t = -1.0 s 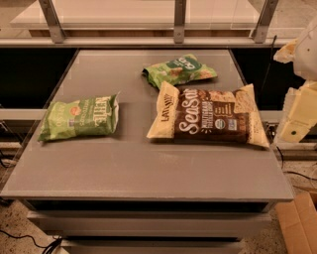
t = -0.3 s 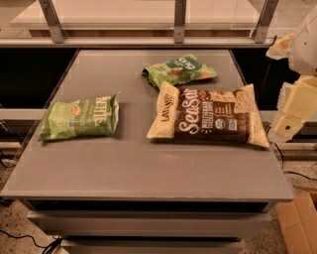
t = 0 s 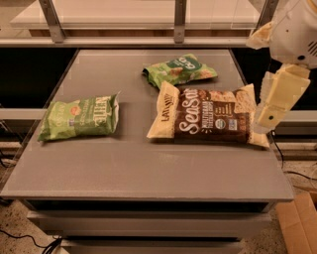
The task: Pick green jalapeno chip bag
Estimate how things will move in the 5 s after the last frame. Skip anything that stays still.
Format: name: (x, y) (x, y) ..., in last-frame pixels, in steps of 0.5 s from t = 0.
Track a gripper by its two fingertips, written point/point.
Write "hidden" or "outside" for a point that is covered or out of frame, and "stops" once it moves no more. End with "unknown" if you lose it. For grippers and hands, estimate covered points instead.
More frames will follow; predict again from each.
robot gripper with yellow fingers: (260, 130)/(249, 45) (226, 127)/(207, 36) (214, 126)/(193, 33) (192, 119)/(172, 32) (162, 114)/(141, 35) (139, 118)/(111, 41) (124, 123)/(94, 49) (108, 124)/(83, 57) (92, 126)/(72, 69) (82, 135)/(66, 81) (77, 141)/(63, 92)

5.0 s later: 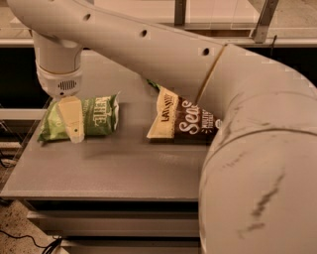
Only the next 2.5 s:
green Kettle jalapeno chip bag: (80, 118) (80, 118) (78, 119) (77, 113) (76, 107) (75, 103)
robot gripper with yellow fingers: (77, 141)/(63, 92) (76, 141)/(68, 102) (75, 136)/(70, 115) (74, 130)/(70, 111) (73, 123)/(69, 107) (72, 119)/(68, 105)

